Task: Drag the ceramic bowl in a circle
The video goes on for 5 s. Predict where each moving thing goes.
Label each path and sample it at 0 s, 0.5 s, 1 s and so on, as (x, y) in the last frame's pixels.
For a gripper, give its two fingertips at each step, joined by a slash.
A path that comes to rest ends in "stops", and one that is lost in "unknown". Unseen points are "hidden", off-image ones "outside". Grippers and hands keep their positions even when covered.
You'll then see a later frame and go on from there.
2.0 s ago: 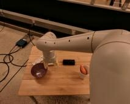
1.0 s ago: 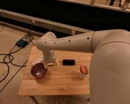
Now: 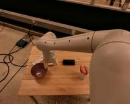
purple ceramic bowl: (39, 71) (39, 71) (39, 71) (39, 71) (39, 71) (40, 71) (44, 74) (50, 77) (55, 75) (58, 71) (53, 67)
robot's right gripper: (46, 68)/(59, 67) (45, 68)/(58, 67) (41, 67)/(53, 65) (42, 68)/(53, 66) (41, 71)/(52, 68) (46, 73)/(51, 72) (51, 76)/(52, 76) (57, 79)/(58, 79) (63, 78)/(64, 78) (65, 71)/(66, 71) (61, 65)/(62, 65)

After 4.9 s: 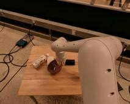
purple ceramic bowl: (54, 67) (49, 68) (46, 73) (48, 78) (52, 76) (56, 72) (54, 68) (48, 69) (45, 75) (47, 78) (47, 78)
robot's right gripper: (62, 66)/(63, 66) (55, 65)/(56, 65) (53, 70)/(53, 70) (55, 77)/(56, 77) (62, 80)/(63, 80) (66, 74)/(67, 75) (62, 67)/(63, 67) (54, 67)/(55, 67) (53, 75)/(54, 75) (53, 78)/(58, 78) (52, 78)/(58, 78)

